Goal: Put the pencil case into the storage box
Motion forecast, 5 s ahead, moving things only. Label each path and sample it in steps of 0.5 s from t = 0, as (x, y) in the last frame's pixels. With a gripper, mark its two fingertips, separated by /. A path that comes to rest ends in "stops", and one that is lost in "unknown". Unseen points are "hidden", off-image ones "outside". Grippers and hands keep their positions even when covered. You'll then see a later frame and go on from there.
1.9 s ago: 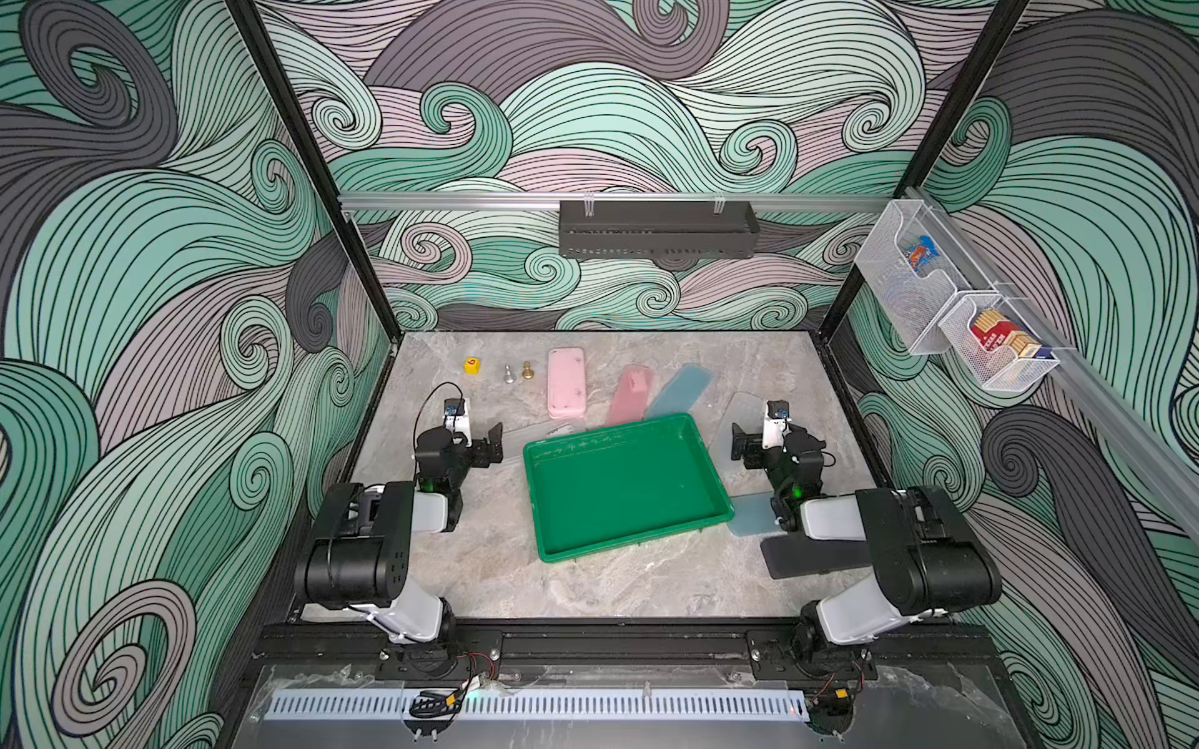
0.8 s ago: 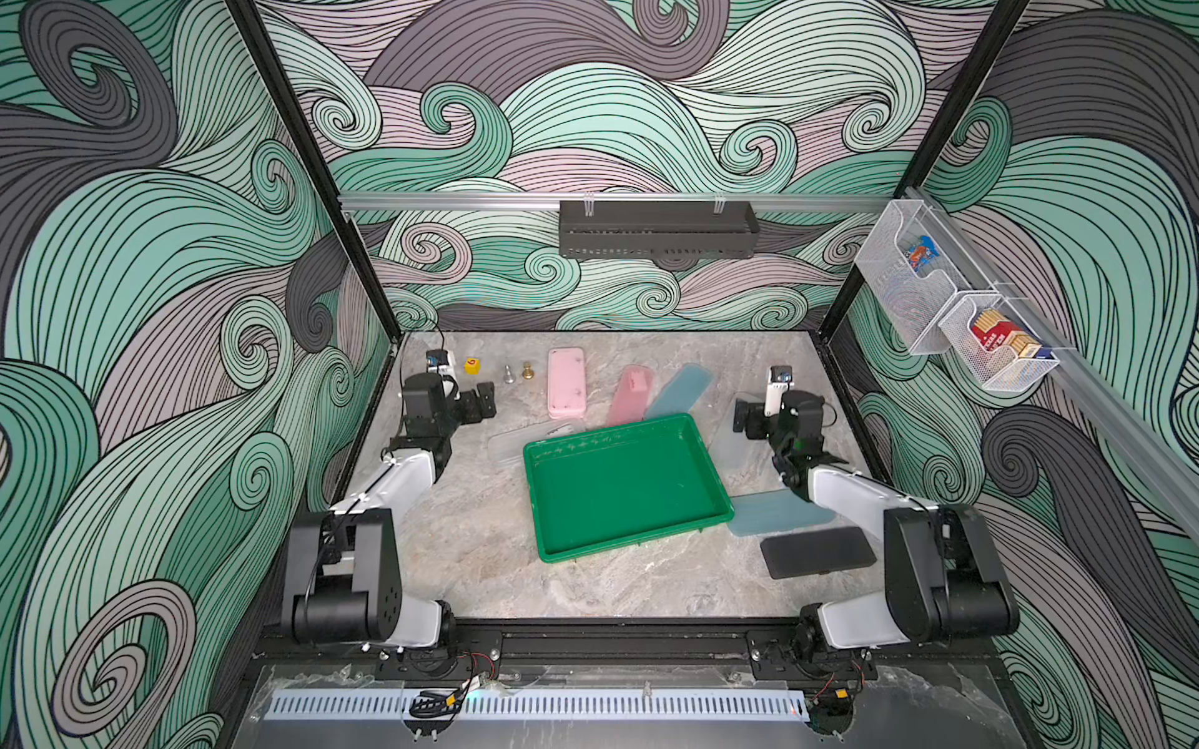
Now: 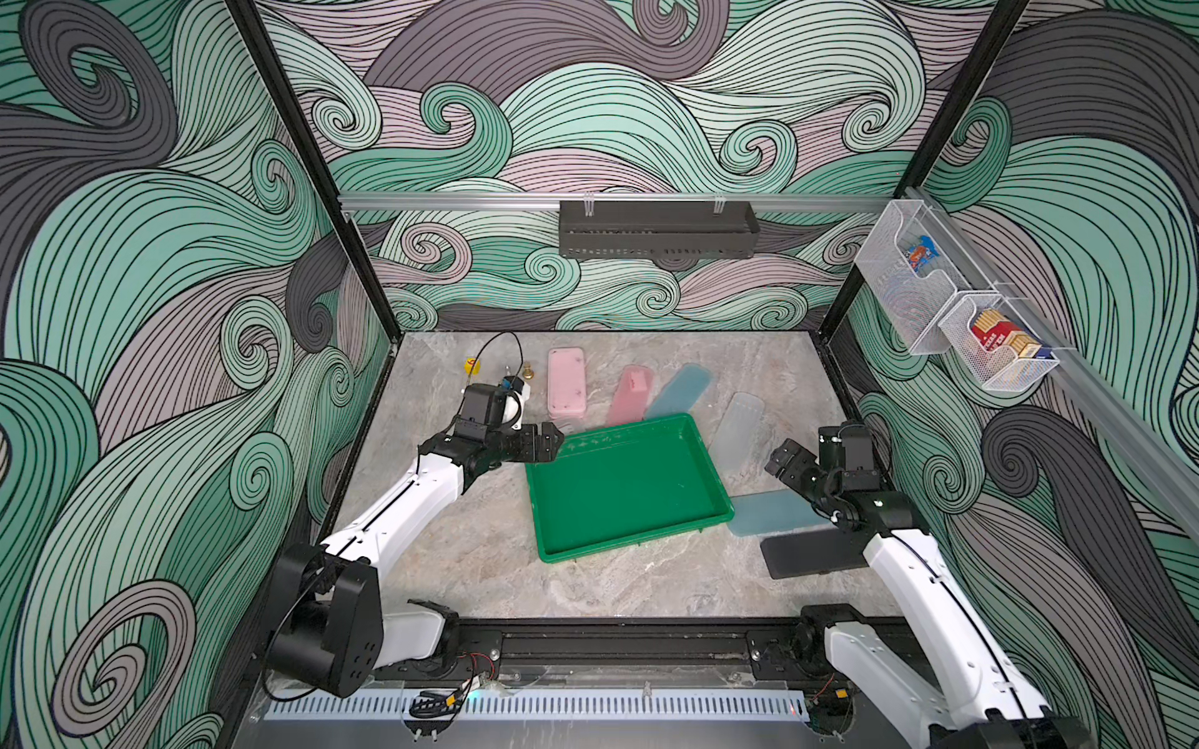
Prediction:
black pencil case: (817, 551) (817, 551) (817, 551) (815, 549) (805, 517) (799, 484) (796, 472) (797, 465) (767, 449) (719, 452) (695, 463)
translucent blue pencil case: (779, 511) (779, 511) (779, 511) (779, 507) (767, 482) (756, 460) stops
robot's left gripper: (522, 438)/(562, 438) (526, 451)/(565, 450) (527, 454)/(567, 453) (527, 454)/(567, 453) (524, 455)/(565, 453) (518, 456)/(560, 455) (515, 458)/(557, 457) (515, 461)/(557, 460) (513, 461)/(555, 460) (476, 465)/(523, 457) (477, 482)/(524, 470)
robot's right gripper: (774, 453)/(817, 484) (787, 503)/(827, 547) (789, 530)/(829, 576) (780, 533)/(819, 576) (770, 514)/(812, 548) (763, 475)/(806, 497) (774, 473)/(802, 489) (777, 475)/(804, 491) (758, 455)/(785, 467) (698, 471)/(725, 469) (679, 481)/(706, 473)

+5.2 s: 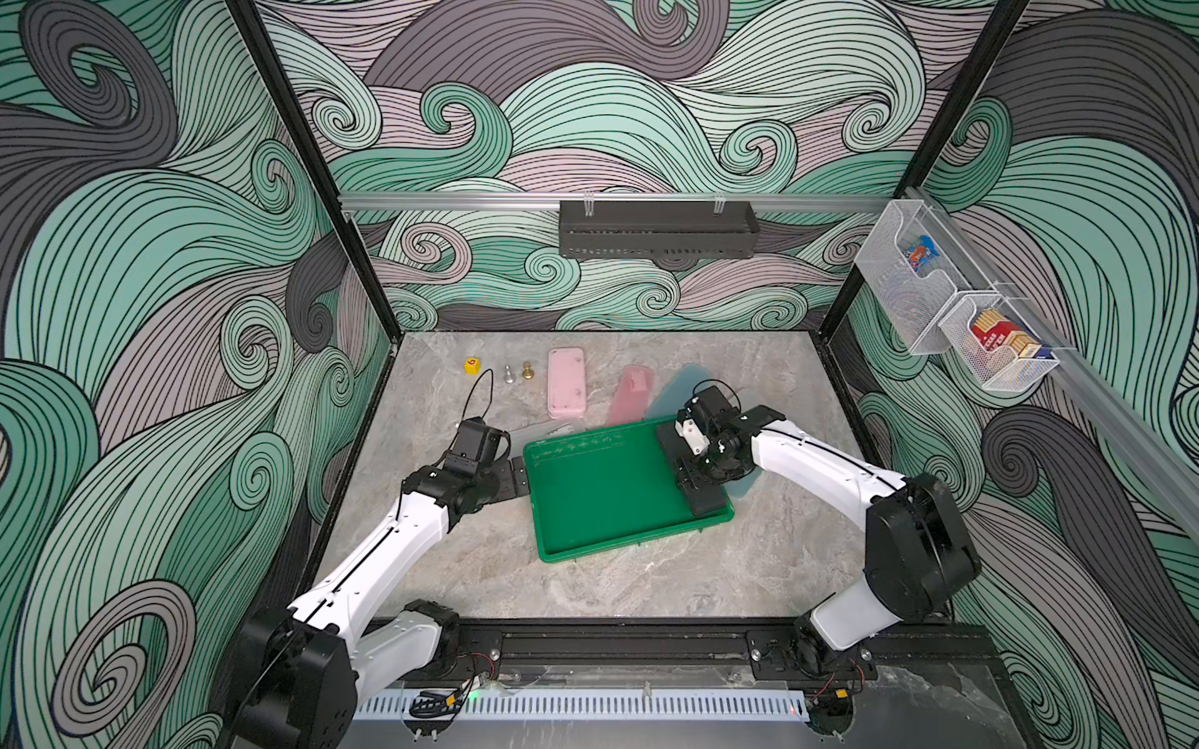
black pencil case: (691, 468) (684, 477) (682, 478) (672, 481) stops
translucent blue pencil case: (751, 455) (753, 455) (752, 455) (750, 457) (754, 460) (759, 463) (764, 457) (766, 444) (680, 440) (639, 469) (633, 474)
robot's left gripper: (478, 488)/(524, 476) (491, 493)/(536, 481) (517, 508)/(556, 498) (485, 510)/(526, 498) (482, 503)/(523, 492) (488, 504)/(529, 493) stops
robot's right gripper: (681, 485)/(707, 476) (682, 478)/(726, 467) (733, 462)/(781, 467) (738, 459)/(783, 470) (731, 448)/(774, 460) (740, 468)/(785, 476) (746, 468)/(778, 474) (750, 449)/(783, 455) (669, 452)/(700, 447) (623, 479)/(653, 470) (623, 488)/(653, 479)

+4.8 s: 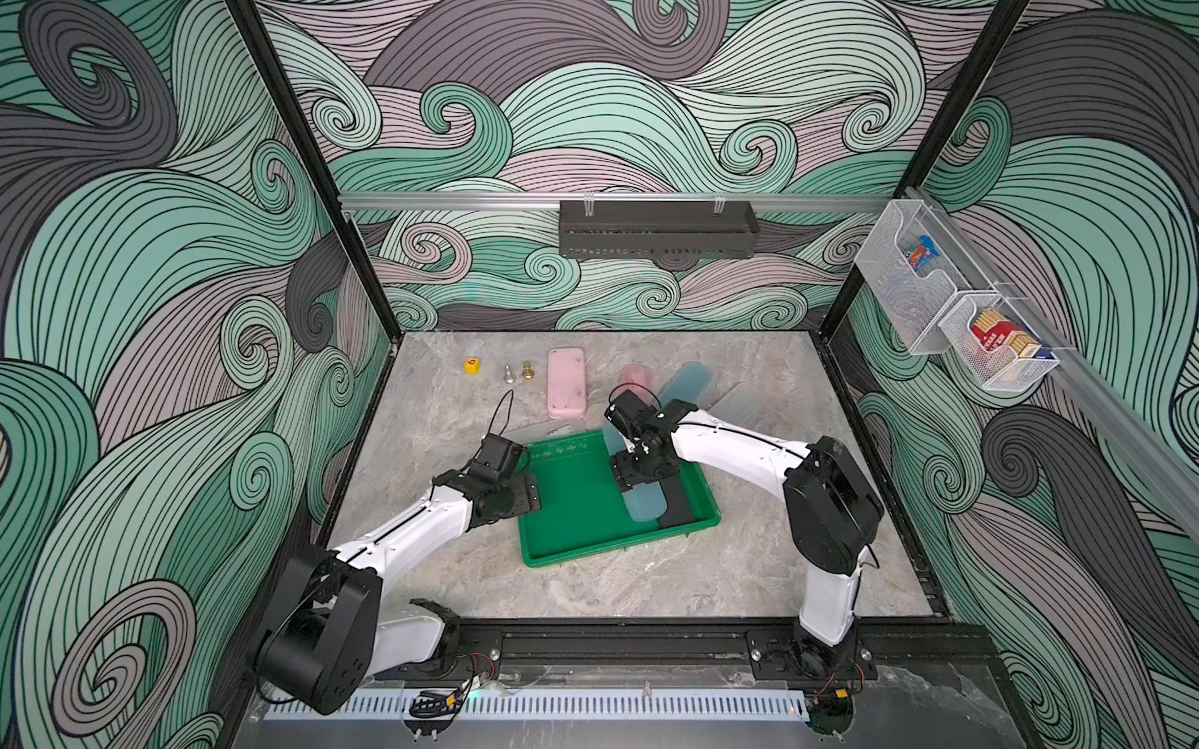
translucent blue pencil case: (633, 472) (633, 478) (643, 494) (631, 498) stops
clear frosted pencil case: (725, 421) (725, 421) (725, 421) (725, 421) (725, 421) (725, 421) (725, 421) (745, 437) (762, 449) stops
robot's right gripper: (622, 483)/(652, 474) (622, 489)/(652, 480) (631, 507)/(663, 497) (625, 503)/(669, 488) (698, 442)/(746, 444) (700, 417)/(742, 427) (698, 411)/(739, 421) (728, 450)/(773, 452) (747, 443)/(794, 448) (735, 454)/(779, 456) (737, 450)/(770, 452)

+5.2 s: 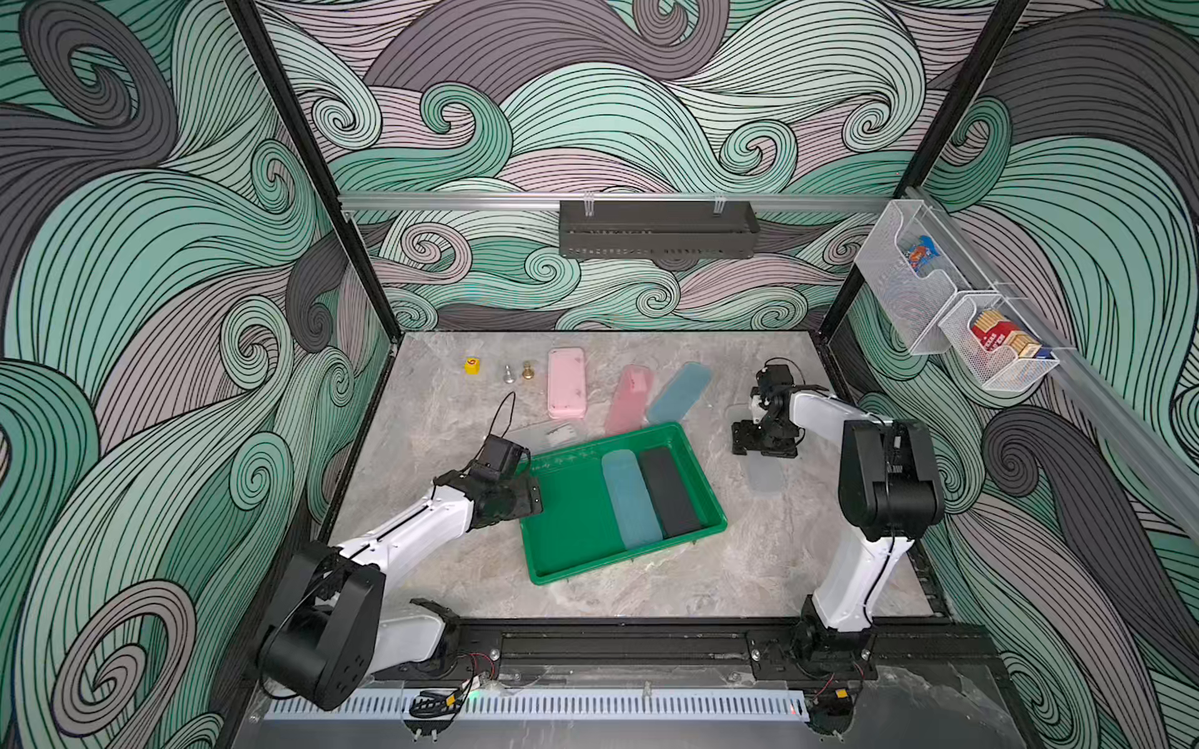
clear frosted pencil case: (764, 449) (750, 438) (707, 455) (658, 478) (608, 501) (600, 512) stops
translucent blue pencil case: (678, 393) (678, 393) (678, 393) (678, 393) (678, 393) (678, 393) (678, 393) (681, 395) (694, 401) (708, 408) (716, 412)
robot's right gripper: (736, 451)/(769, 454) (735, 443)/(768, 445) (659, 467)/(692, 461) (594, 495)/(626, 486) (578, 506)/(611, 497) (580, 520)/(624, 508) (595, 504)/(638, 492) (654, 390)/(697, 390) (661, 384)/(700, 380) (686, 404)/(727, 395) (699, 418)/(741, 412)

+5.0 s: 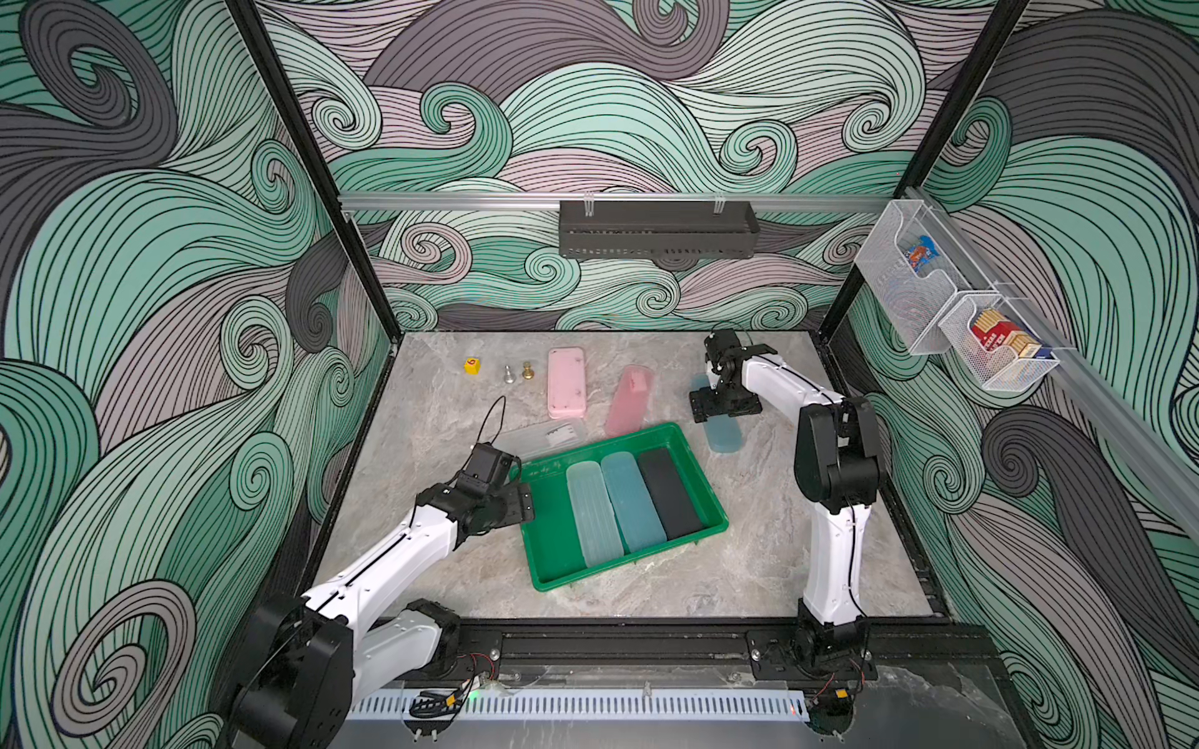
translucent blue pencil case: (716, 412) (716, 412) (717, 414) (727, 410) (655, 467) (592, 515) (568, 526) (559, 532) (552, 534) stops
robot's right gripper: (699, 418)/(741, 412) (699, 419)/(738, 416) (703, 419)/(732, 417) (710, 415)/(742, 414) (640, 496)/(672, 487) (570, 523)/(602, 511) (549, 539)/(588, 524) (560, 527)/(599, 512) (586, 518)/(618, 504) (572, 531)/(602, 514) (591, 515)/(623, 497)

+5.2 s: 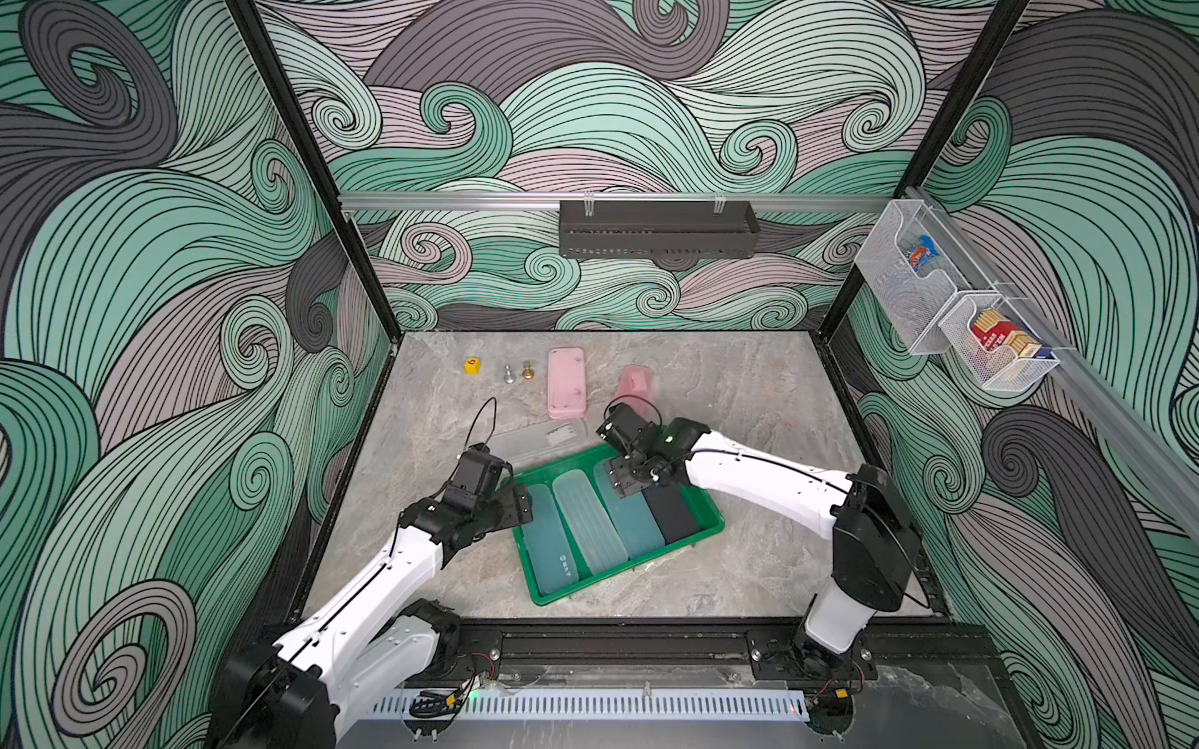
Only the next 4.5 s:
green storage box: (614, 515) (614, 515) (650, 496) (698, 479) (708, 476) stops
black pencil case: (665, 498) (665, 498) (698, 487) (742, 477) stops
translucent blue pencil case: (628, 506) (628, 506) (660, 493) (704, 479) (714, 476) stops
clear frosted pencil case: (588, 521) (588, 521) (623, 503) (667, 485) (676, 481) stops
translucent blue pencil case: (547, 537) (547, 537) (585, 516) (629, 492) (639, 487) stops
light pink pencil case: (566, 382) (566, 382) (566, 382) (566, 382) (566, 382) (566, 382) (566, 382) (567, 384) (568, 386) (596, 418)
robot's left gripper: (488, 512)/(530, 501) (485, 514)/(527, 503) (478, 500)/(525, 487) (496, 456)/(542, 445) (544, 379)/(585, 374) (550, 388)/(588, 387) (550, 389)/(589, 390) (553, 394)/(590, 394) (549, 398)/(587, 398) (574, 423)/(618, 422)
robot's right gripper: (619, 477)/(651, 463) (626, 464)/(655, 451) (672, 458)/(701, 452) (737, 433)/(769, 432) (729, 421)/(769, 423) (708, 445)/(748, 445) (705, 450)/(745, 449) (706, 449)/(747, 448) (710, 453)/(751, 452) (714, 460)/(756, 460)

